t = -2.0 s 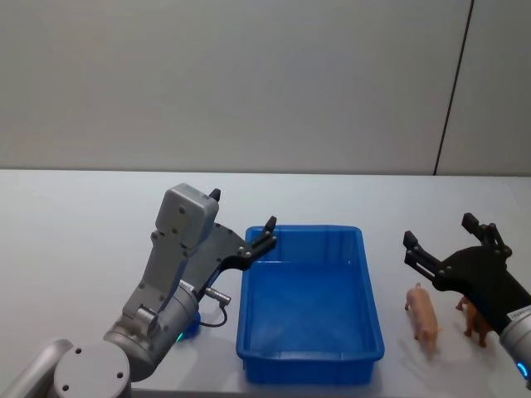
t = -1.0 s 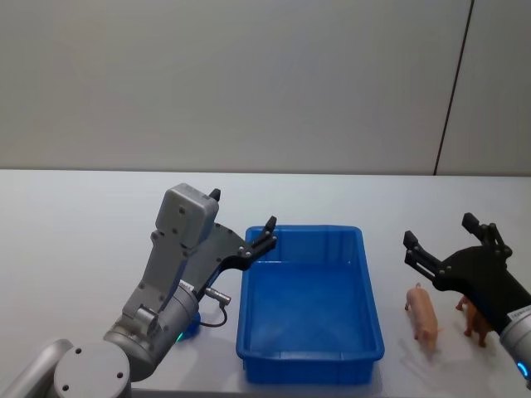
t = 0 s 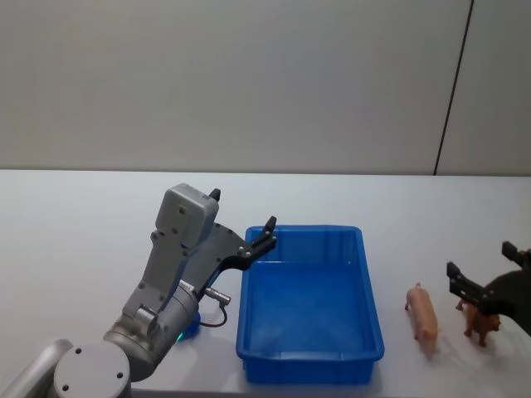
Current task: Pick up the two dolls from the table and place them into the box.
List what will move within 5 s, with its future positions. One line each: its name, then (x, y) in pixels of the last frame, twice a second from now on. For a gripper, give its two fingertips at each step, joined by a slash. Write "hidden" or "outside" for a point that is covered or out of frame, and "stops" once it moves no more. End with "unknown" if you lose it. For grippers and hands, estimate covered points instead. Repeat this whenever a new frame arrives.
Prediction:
brown toy lion: (479, 315) (479, 315) (476, 310) (473, 305) (469, 299) (439, 282) (402, 262) (360, 274) (336, 314) (332, 321) (332, 321)
robot's right gripper: (449, 272)/(500, 251) (460, 303)/(510, 280) (464, 331)/(512, 308) (469, 328)/(498, 315) (462, 314)/(482, 305) (456, 273)/(477, 264) (411, 251)/(432, 239) (355, 282)/(374, 268) (329, 299)/(366, 269) (366, 290)/(411, 260) (400, 310)/(445, 283)

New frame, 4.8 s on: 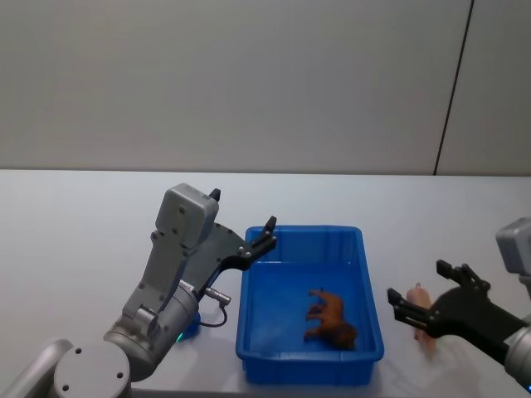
pink toy pig: (422, 317) (422, 317) (422, 317) (422, 297) (422, 273) (402, 254) (355, 274) (318, 316) (296, 320) stops
robot's left gripper: (215, 192)/(267, 218) (215, 192)/(267, 218) (215, 192)/(267, 218) (215, 192)/(267, 218) (215, 192)/(267, 218) (215, 192)/(267, 218) (215, 192)/(268, 218) (215, 192)/(267, 218) (215, 192)/(268, 218) (215, 194)/(267, 220) (194, 221)/(247, 247)
robot's right gripper: (389, 298)/(435, 270) (406, 329)/(450, 302) (401, 343)/(445, 318) (406, 332)/(434, 318) (416, 302)/(434, 295) (399, 261)/(417, 254) (344, 277)/(362, 267) (312, 291)/(352, 267) (352, 273)/(399, 246) (392, 268)/(438, 242) (404, 266)/(451, 240)

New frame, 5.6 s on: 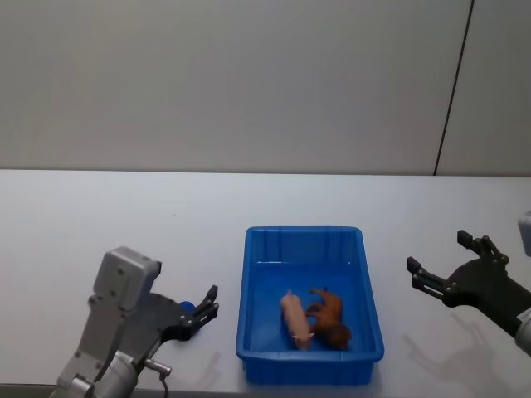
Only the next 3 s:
round blue toy: (183, 321) (183, 321) (183, 321) (183, 321) (183, 320) (195, 290) (235, 255)
robot's left gripper: (155, 265)/(209, 288) (142, 284)/(191, 304) (147, 293)/(191, 314) (156, 301)/(196, 324) (171, 306)/(197, 324) (183, 286)/(201, 300) (228, 240)/(242, 255)

